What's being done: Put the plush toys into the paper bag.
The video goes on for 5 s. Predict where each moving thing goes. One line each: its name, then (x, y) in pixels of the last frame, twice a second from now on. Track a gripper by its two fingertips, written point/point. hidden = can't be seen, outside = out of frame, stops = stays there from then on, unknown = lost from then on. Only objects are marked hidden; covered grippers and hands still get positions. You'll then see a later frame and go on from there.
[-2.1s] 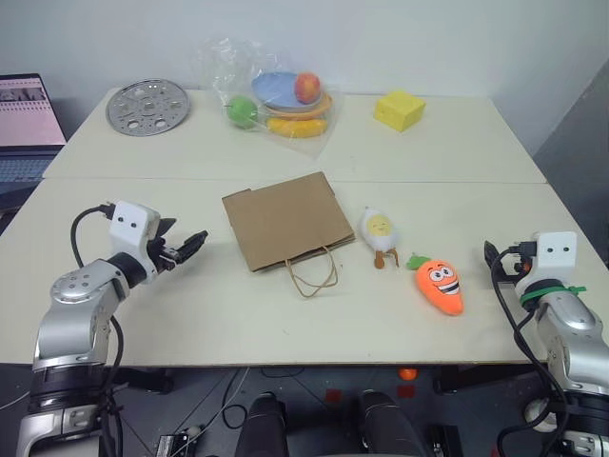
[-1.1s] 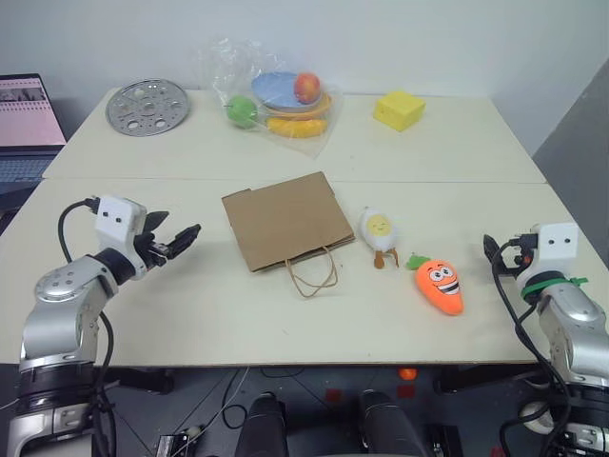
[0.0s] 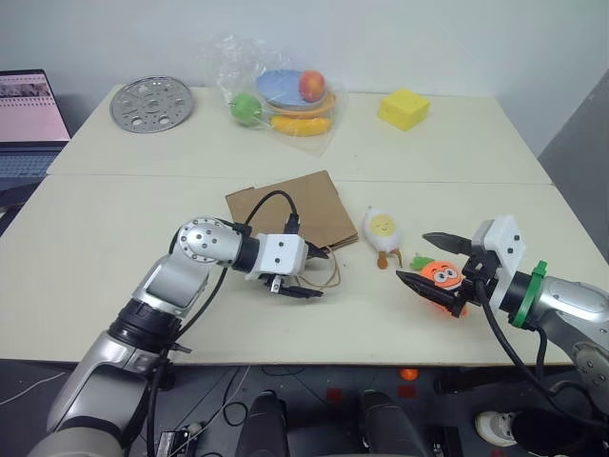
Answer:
brown paper bag: (288, 222) (288, 222) (288, 216) (284, 210) (274, 202) (273, 208) (276, 203) (271, 202) stops
white egg plush toy: (380, 234) (380, 234) (380, 234) (380, 234) (380, 234) (380, 234) hidden (377, 231) (380, 224) (347, 211) (306, 209)
left gripper: (329, 256)/(324, 293) (327, 274)/(327, 278) (326, 214)/(326, 218) (305, 155)/(305, 160) (265, 63)/(266, 69) (267, 83)/(268, 88) (287, 138)/(288, 143) (286, 130)/(287, 135) (285, 132)/(285, 137) (290, 135)/(291, 140) (297, 138)/(298, 143)
right gripper: (396, 272)/(422, 235) (390, 275)/(416, 237) (336, 264)/(351, 241) (302, 237)/(308, 231) (296, 244)/(304, 236) (296, 243)/(304, 235) (300, 234)/(329, 206) (357, 242)/(391, 228) (373, 230)/(391, 222) (335, 221)/(356, 210) (295, 219)/(315, 206)

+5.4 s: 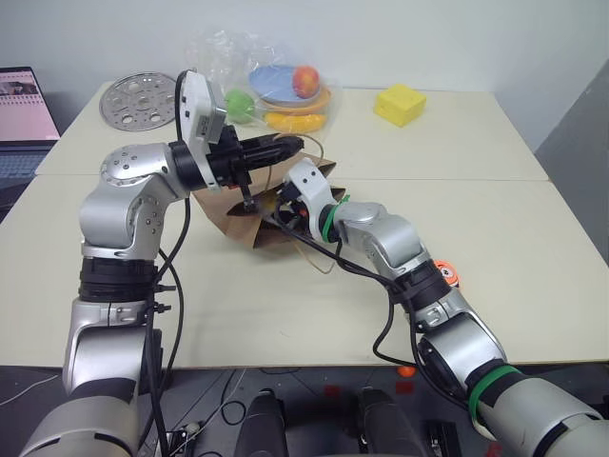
brown paper bag: (270, 201) (274, 205) (285, 203) (279, 204) (279, 205) (279, 204) (278, 204) (278, 207) (279, 207) (282, 207) (279, 194)
white egg plush toy: (274, 208) (278, 218) (286, 222) (280, 221) (279, 223) (282, 221) (282, 220) (279, 221) (277, 220) (279, 221) (274, 210)
orange carrot plush toy: (438, 285) (438, 285) (442, 286) (426, 267) (394, 234) (325, 218) (302, 203) (301, 206) (305, 210) (305, 211) (301, 194)
right gripper: (264, 218)/(283, 202) (265, 209)/(285, 197) (403, 268)/(440, 245) (417, 282)/(444, 274) (397, 249)/(412, 238) (330, 229)/(343, 218) (303, 207)/(316, 195) (307, 221)/(328, 196) (324, 241)/(349, 222) (335, 262)/(347, 252) (331, 210)/(335, 207)

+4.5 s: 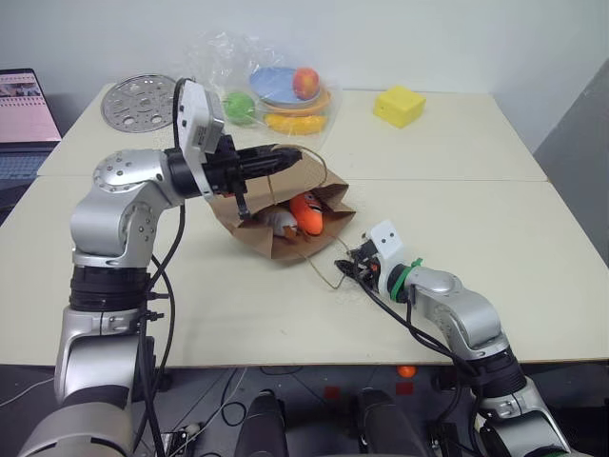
brown paper bag: (282, 207) (279, 194) (309, 228) (313, 233) (305, 225) (307, 223) (308, 224) (308, 224) (312, 223) (322, 227) (358, 248)
white egg plush toy: (279, 221) (274, 210) hidden hidden hidden hidden (304, 231) (304, 231) hidden hidden hidden
orange carrot plush toy: (305, 211) (301, 194) hidden hidden hidden hidden (329, 214) (329, 214) hidden hidden hidden
left gripper: (301, 151)/(302, 156) (296, 149)/(297, 154) (292, 132)/(293, 137) (315, 140)/(316, 145) (306, 162)/(307, 167) (284, 187)/(297, 203) (250, 224)/(284, 258) (264, 214)/(307, 245) (278, 226)/(283, 228) (284, 222)/(288, 225) (308, 220)/(310, 228)
right gripper: (335, 262)/(347, 252) (331, 210)/(335, 207) (329, 161)/(333, 156) (333, 175)/(336, 170) (331, 182)/(335, 178) (345, 198)/(352, 178) (370, 216)/(383, 170) (372, 233)/(379, 177) (372, 222)/(383, 169) (395, 211)/(407, 160) (439, 207)/(447, 157)

